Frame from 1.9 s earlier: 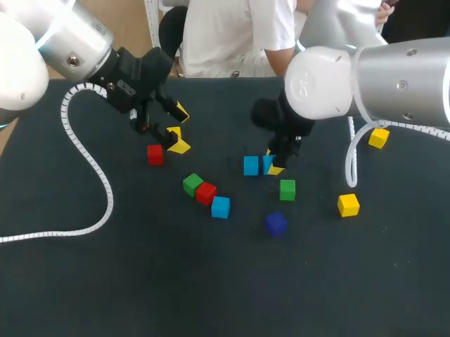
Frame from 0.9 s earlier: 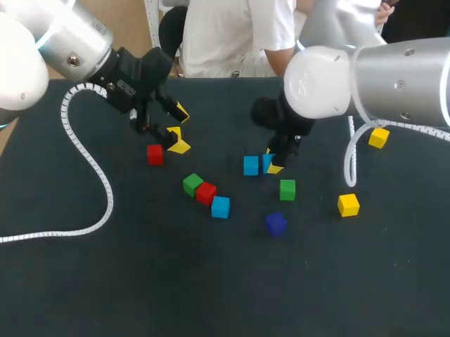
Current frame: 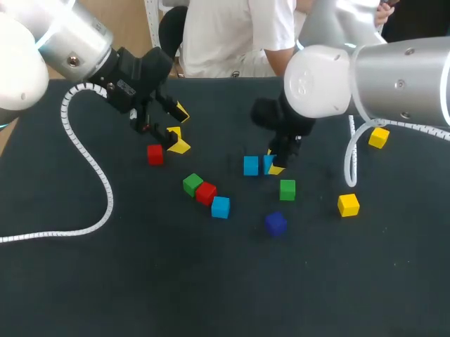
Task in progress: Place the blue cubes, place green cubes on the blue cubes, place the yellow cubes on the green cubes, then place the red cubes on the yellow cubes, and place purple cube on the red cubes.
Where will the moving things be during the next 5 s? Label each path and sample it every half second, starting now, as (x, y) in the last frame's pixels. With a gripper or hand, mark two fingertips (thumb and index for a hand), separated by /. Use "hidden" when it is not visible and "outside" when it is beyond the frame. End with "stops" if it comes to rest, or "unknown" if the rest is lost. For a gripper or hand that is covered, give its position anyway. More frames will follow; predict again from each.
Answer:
robot's left gripper: (185, 120)/(185, 148) (185, 120)/(185, 148) (185, 120)/(185, 148) (185, 120)/(185, 148) (185, 120)/(185, 148) (185, 120)/(185, 148) (185, 120)/(185, 148) (190, 126)/(190, 156) (211, 153)/(208, 185) (213, 182)/(212, 214) (230, 189)/(224, 224)
robot's right gripper: (273, 173)/(271, 164) (273, 177)/(270, 164) (276, 176)/(272, 151) (287, 167)/(283, 142) (300, 164)/(294, 139) (311, 166)/(305, 141) stops

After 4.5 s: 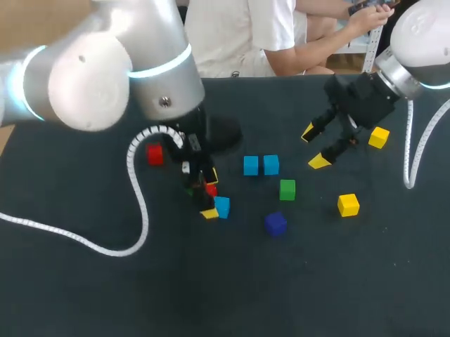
red cube: (206, 194) (206, 194) (206, 194) (206, 194) (203, 193) (197, 192) stops
robot's left gripper: (213, 182)/(212, 214) (230, 189)/(224, 224) (228, 195)/(221, 229) (222, 197)/(217, 228) (217, 194)/(214, 225) (211, 194)/(210, 225) (210, 189)/(210, 220) (215, 189)/(212, 221) (218, 190)/(215, 220) stops

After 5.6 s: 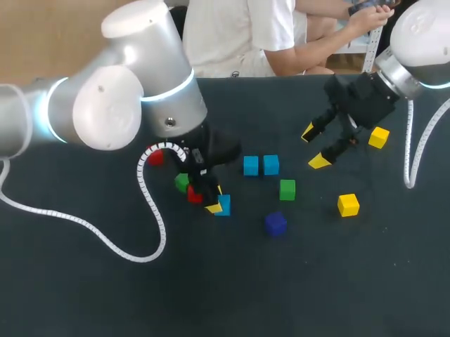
light blue cube: (222, 205) (222, 189) (220, 173) (221, 167) (227, 170) (230, 170) (230, 164) (228, 165) (228, 166) (229, 163) (232, 163)
robot's left gripper: (217, 200)/(217, 210) (216, 181)/(218, 191) (214, 165)/(216, 174) (213, 160)/(214, 169) (215, 160)/(217, 169) (226, 162)/(228, 171) (224, 158)/(226, 167) (223, 159)/(225, 168) (223, 162)/(225, 170) (222, 157)/(224, 166) (226, 156)/(227, 165)

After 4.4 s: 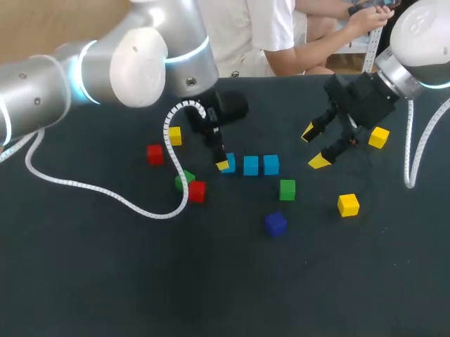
human hand: (373, 8)/(380, 6) (373, 8)/(380, 7) (373, 8)/(380, 7) (373, 8)/(380, 7) (373, 8)/(380, 7) (373, 8)/(380, 7) (362, 5)/(376, 7) stops

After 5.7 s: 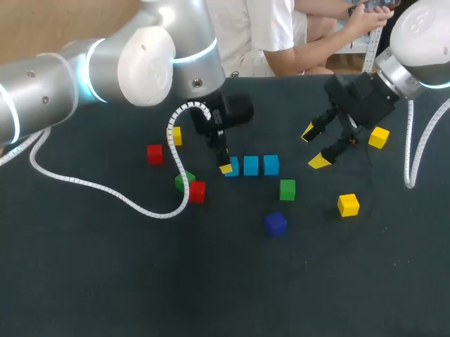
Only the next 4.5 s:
robot's left gripper: (226, 162)/(227, 170) (225, 154)/(230, 176) (223, 149)/(227, 175) (210, 144)/(216, 172) (198, 146)/(202, 175) (194, 145)/(197, 174) (200, 139)/(202, 170) stops
robot's right gripper: (312, 165)/(306, 140) (312, 165)/(306, 140) (312, 165)/(306, 140) (312, 165)/(306, 140) (312, 165)/(306, 140) (312, 165)/(306, 140) (312, 165)/(306, 140) (312, 166)/(305, 141) (301, 182)/(295, 157) (303, 197)/(295, 168)

